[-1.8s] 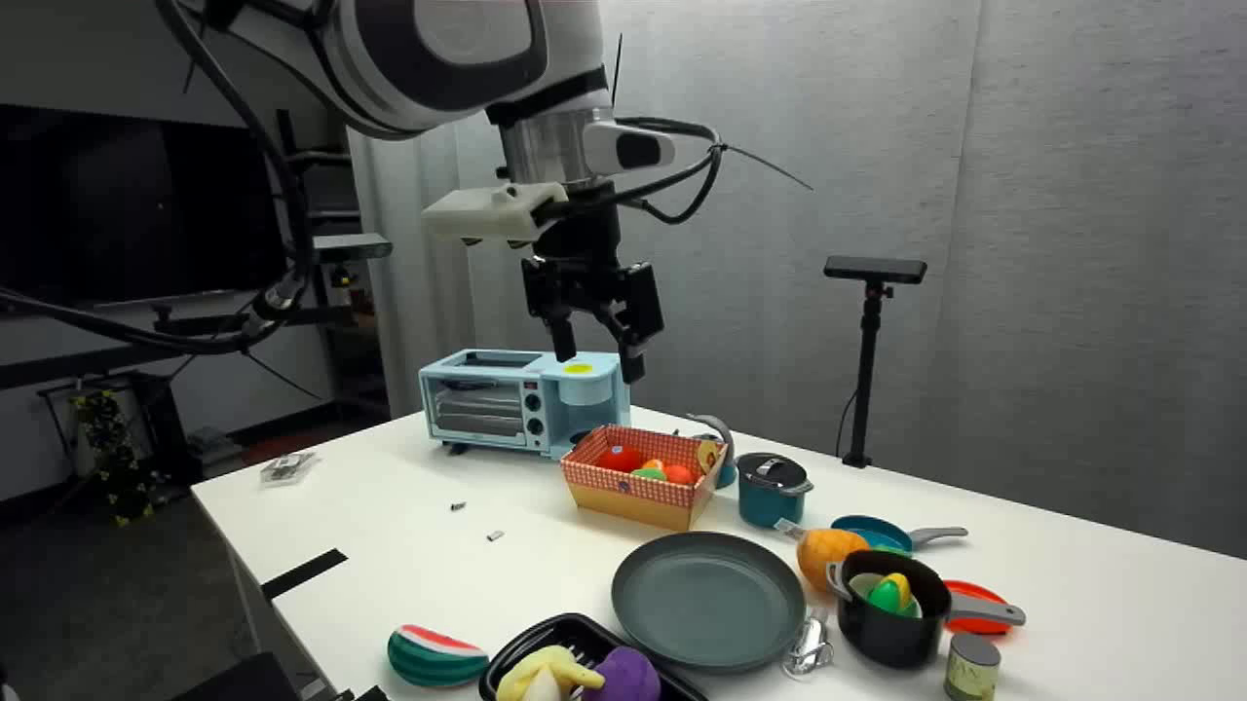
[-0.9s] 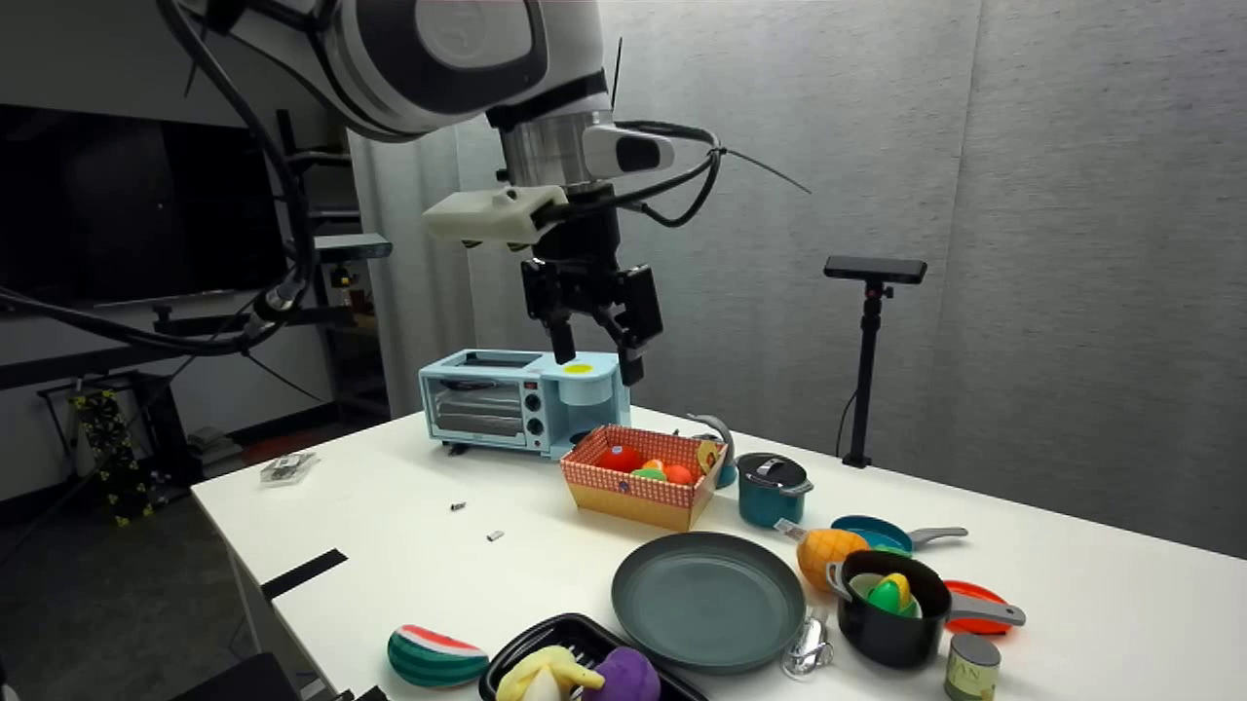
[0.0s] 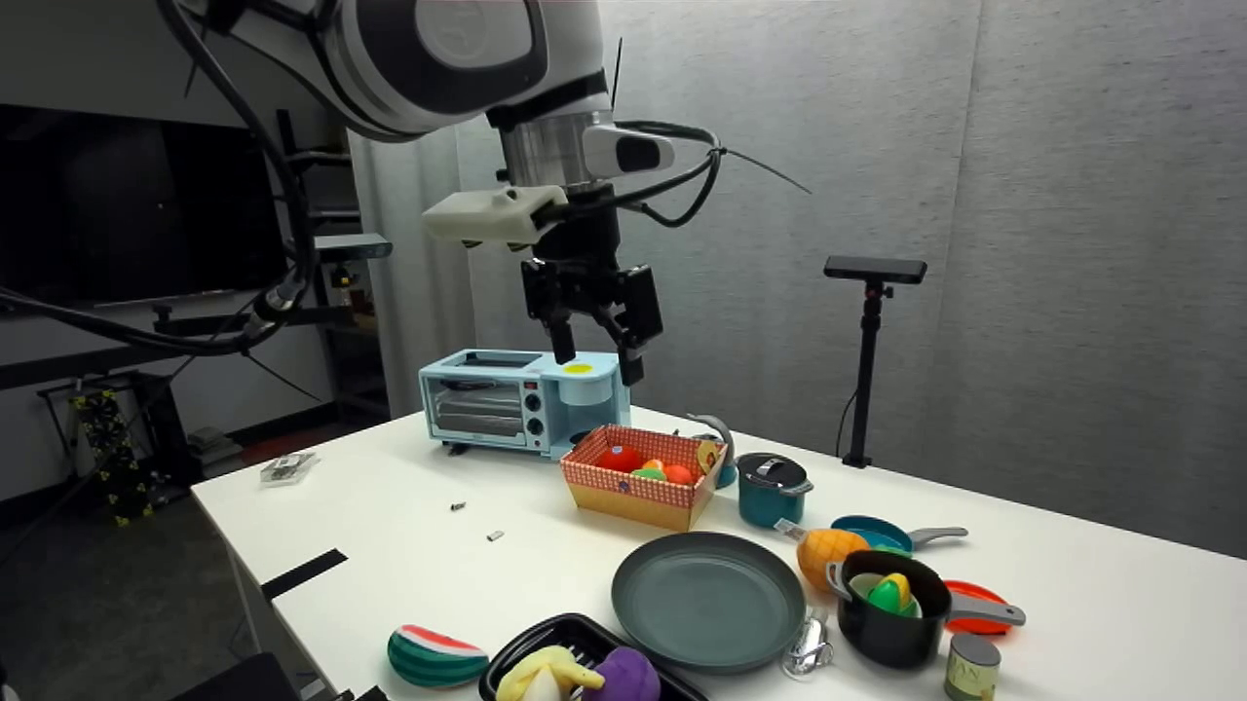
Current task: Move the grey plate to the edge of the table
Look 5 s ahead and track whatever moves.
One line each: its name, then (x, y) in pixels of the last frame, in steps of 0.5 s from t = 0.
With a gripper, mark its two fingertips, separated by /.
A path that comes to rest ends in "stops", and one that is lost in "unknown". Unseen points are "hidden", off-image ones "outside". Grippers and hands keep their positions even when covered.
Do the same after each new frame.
gripper: (633, 381)/(571, 363) (633, 381)/(571, 363) (631, 384)/(569, 366) (621, 416)/(551, 399) (613, 465)/(535, 451) (608, 512)/(529, 503) (574, 588)/(498, 571) (587, 590)/(517, 575) (620, 581)/(555, 568) (652, 581)/(589, 572) (652, 601)/(590, 591)

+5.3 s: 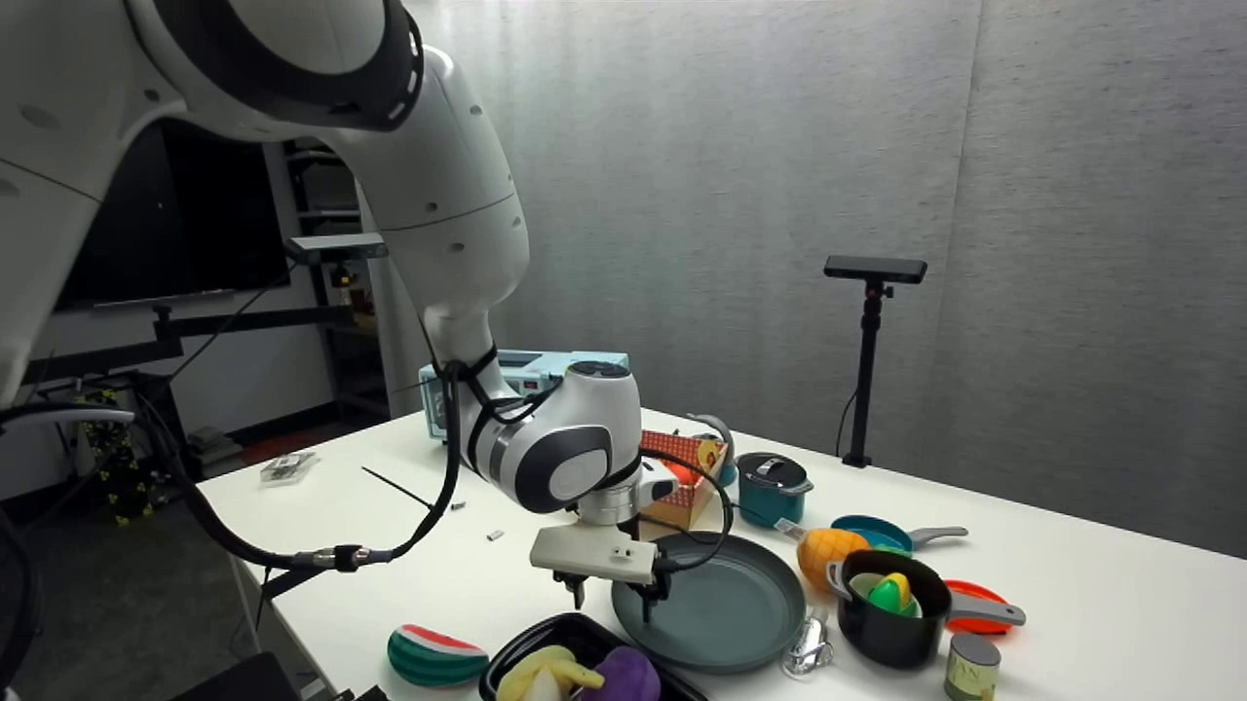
grey plate: (707, 602) (697, 598) (686, 594) (657, 583) (614, 569) (571, 560) (522, 576) (473, 593) (448, 611) (427, 629) (416, 641)
gripper: (644, 615)/(582, 604) (636, 607)/(575, 596) (614, 597)/(555, 586) (585, 595)/(527, 585) (548, 589)/(489, 578) (518, 593)/(459, 581) (495, 612)/(434, 596) (479, 643)/(414, 622) (477, 664)/(409, 641) (474, 667)/(404, 645) (483, 661)/(412, 637)

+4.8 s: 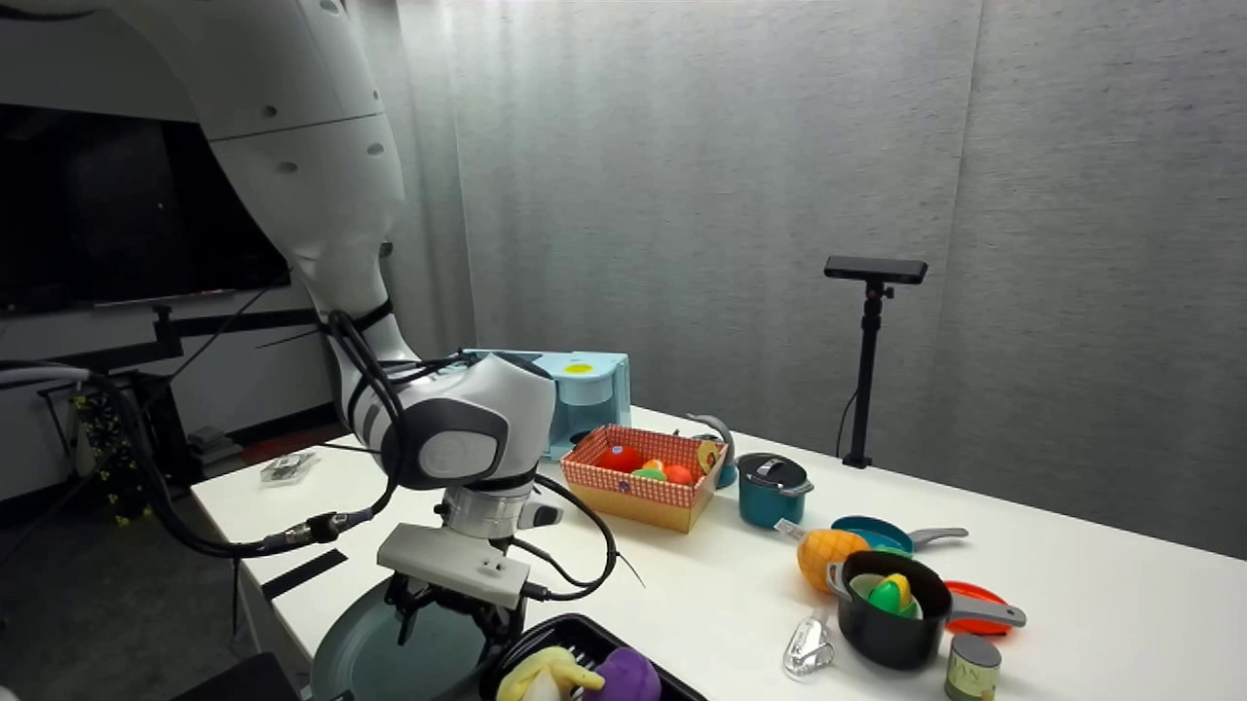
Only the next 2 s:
gripper: (478, 664)/(408, 640) (484, 661)/(412, 637) (484, 661)/(412, 637) (485, 659)/(414, 636) (491, 630)/(421, 608)

